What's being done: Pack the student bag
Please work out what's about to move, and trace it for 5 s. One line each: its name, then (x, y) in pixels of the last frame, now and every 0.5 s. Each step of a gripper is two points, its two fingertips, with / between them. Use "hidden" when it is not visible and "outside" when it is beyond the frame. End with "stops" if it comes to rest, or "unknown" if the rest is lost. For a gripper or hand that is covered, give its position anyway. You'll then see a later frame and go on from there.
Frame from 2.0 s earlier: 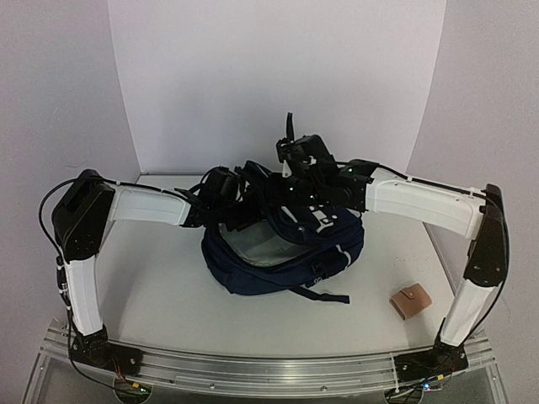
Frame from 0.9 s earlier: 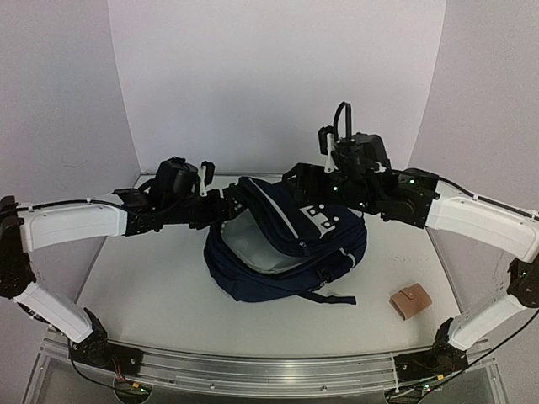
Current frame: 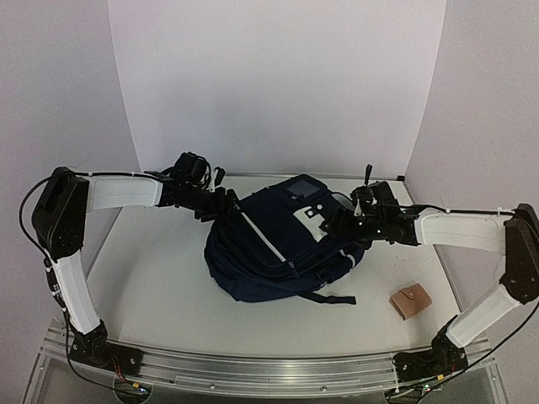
left gripper: (240, 206)/(226, 217) (239, 239)/(237, 241) (257, 247)/(251, 252) (232, 242)/(226, 247) (233, 249)/(230, 252) (238, 248)/(236, 250) (240, 248)/(239, 249) (240, 249)/(238, 250) (252, 254)/(250, 255) (265, 259)/(262, 261) (276, 263)/(273, 265)
right gripper: (320, 226)/(331, 234) (310, 216)/(316, 222) (295, 195)/(298, 203) (321, 210)/(326, 222) (335, 233)/(339, 240) (336, 226)/(338, 231) (336, 222)/(337, 225) stops

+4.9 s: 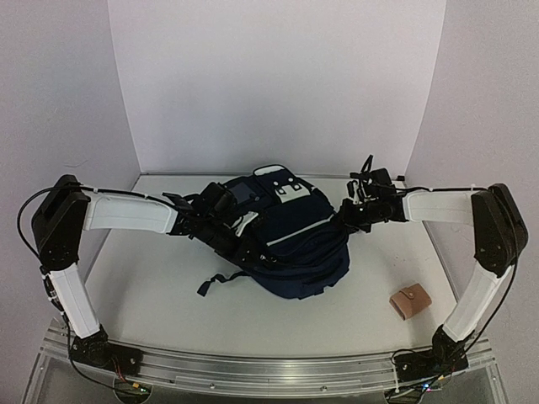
navy blue backpack: (282, 232) (283, 232) (284, 231) (284, 231) (283, 231) (283, 231) (277, 232) (269, 233) (249, 232) stops
left gripper: (275, 263)/(273, 265) (278, 260)/(274, 263) (276, 255)/(270, 259) (254, 242)/(246, 250) (254, 244)/(248, 249) (254, 246)/(251, 248) (243, 243)/(241, 246) (229, 240)/(228, 242) (198, 221)/(194, 225) (221, 210)/(211, 220) (273, 221)/(258, 233)
right gripper: (334, 220)/(336, 223) (332, 210)/(338, 217) (326, 205)/(337, 215) (301, 235)/(312, 243) (291, 250)/(297, 256) (280, 265)/(283, 268) (284, 265)/(287, 268) (291, 262)/(293, 265) (301, 244)/(303, 247) (303, 238)/(304, 242) (305, 240)/(305, 243)

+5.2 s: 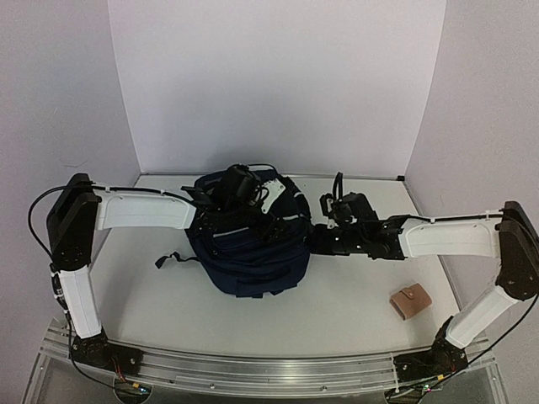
navy blue backpack: (248, 232) (250, 233) (250, 233) (248, 241) (239, 254) (230, 256) (222, 257) stops
left gripper: (291, 228)/(275, 240) (299, 231)/(285, 242) (303, 237)/(293, 246) (288, 235)/(269, 255) (274, 240)/(242, 263) (267, 241)/(227, 261) (255, 239)/(214, 256) (208, 214)/(181, 227) (179, 222)/(164, 235) (172, 235)/(166, 241) (172, 237)/(169, 240)
right gripper: (305, 240)/(306, 243) (306, 240)/(307, 244) (307, 239)/(308, 242) (306, 237)/(307, 239) (291, 226)/(292, 228) (290, 221)/(292, 223) (285, 221)/(287, 224) (268, 240)/(275, 244) (262, 252)/(267, 255) (262, 256)/(265, 259) (263, 257)/(265, 260)

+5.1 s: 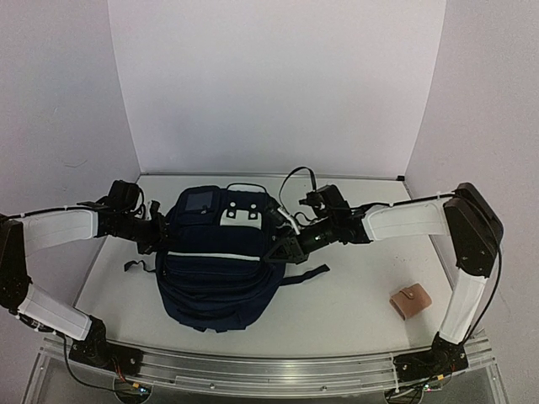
navy blue backpack: (221, 257) (221, 257) (221, 257) (224, 256) (227, 256) (235, 249) (247, 244) (255, 246) (257, 244) (260, 244) (264, 244)
left gripper: (172, 237)/(169, 240) (172, 237)/(169, 240) (172, 237)/(169, 240) (178, 236)/(175, 239) (184, 235)/(181, 237) (198, 237)/(196, 239) (212, 236)/(209, 239) (216, 236)/(214, 239) (224, 239)/(222, 241) (232, 242)/(229, 245) (229, 240)/(227, 242)
right gripper: (263, 258)/(265, 260) (263, 265)/(265, 267) (263, 266)/(265, 268) (247, 271)/(250, 274) (231, 275)/(234, 279) (250, 265)/(253, 269) (256, 263)/(258, 266) (235, 271)/(237, 275) (257, 265)/(259, 269) (257, 267)/(260, 271) (236, 270)/(239, 273)

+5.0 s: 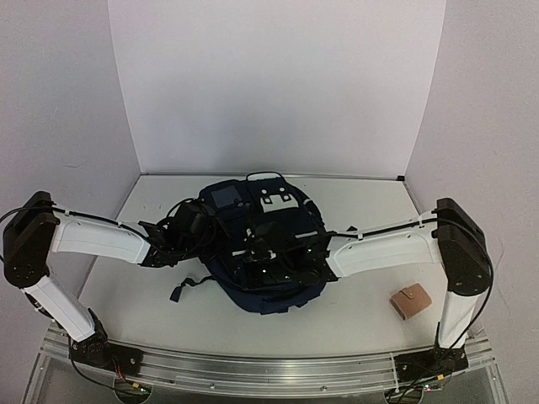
brown leather wallet: (410, 301) (410, 301) (410, 301) (410, 301) (410, 301) (405, 300) (363, 279) (353, 272) (352, 270) (349, 266) (350, 245)
left gripper: (229, 240)/(227, 242) (237, 238)/(233, 242) (273, 240)/(259, 254) (289, 259)/(271, 273) (276, 241)/(269, 246) (265, 229)/(262, 231) (260, 223)/(258, 225) (256, 220)/(254, 222) (255, 219)/(253, 221) (255, 218)/(253, 220) (255, 211)/(253, 212)
right gripper: (236, 270)/(238, 274) (245, 264)/(250, 270) (327, 225)/(341, 243) (385, 243)/(418, 272) (395, 262)/(424, 293) (394, 281)/(419, 304) (354, 260)/(373, 276) (351, 256)/(372, 268) (356, 268)/(370, 276) (355, 266)/(360, 270) (358, 245)/(361, 249)

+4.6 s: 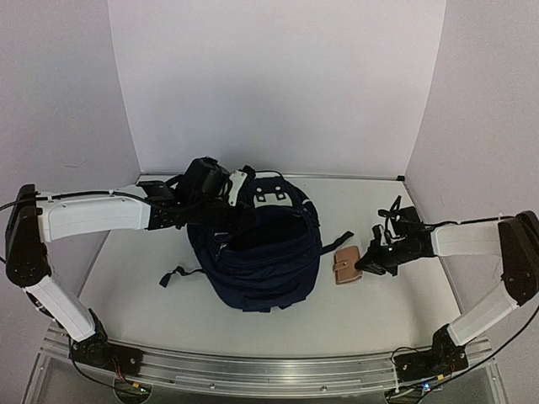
navy blue backpack: (254, 242) (254, 242) (256, 242) (259, 244) (261, 245) (262, 245) (262, 245) (263, 246) (264, 247) (265, 246) (268, 245)
brown leather wallet: (348, 265) (351, 238) (311, 243) (299, 230) (281, 221) (273, 222) hidden hidden hidden hidden hidden
left gripper: (255, 218)/(253, 220) (255, 208)/(253, 210) (258, 209)/(255, 210) (264, 210)/(261, 211) (266, 211)/(264, 213) (266, 209)/(264, 210) (272, 209)/(267, 215) (258, 214)/(250, 224) (214, 228)/(205, 238) (216, 235)/(212, 239) (220, 233)/(217, 236)
right gripper: (355, 265)/(358, 268) (360, 238)/(362, 242) (323, 241)/(325, 244) (309, 228)/(312, 231) (291, 218)/(294, 221) (286, 215)/(289, 220) (311, 206)/(328, 227) (301, 215)/(320, 242) (235, 253)/(238, 267) (232, 261)/(235, 270) (235, 263)/(238, 271)

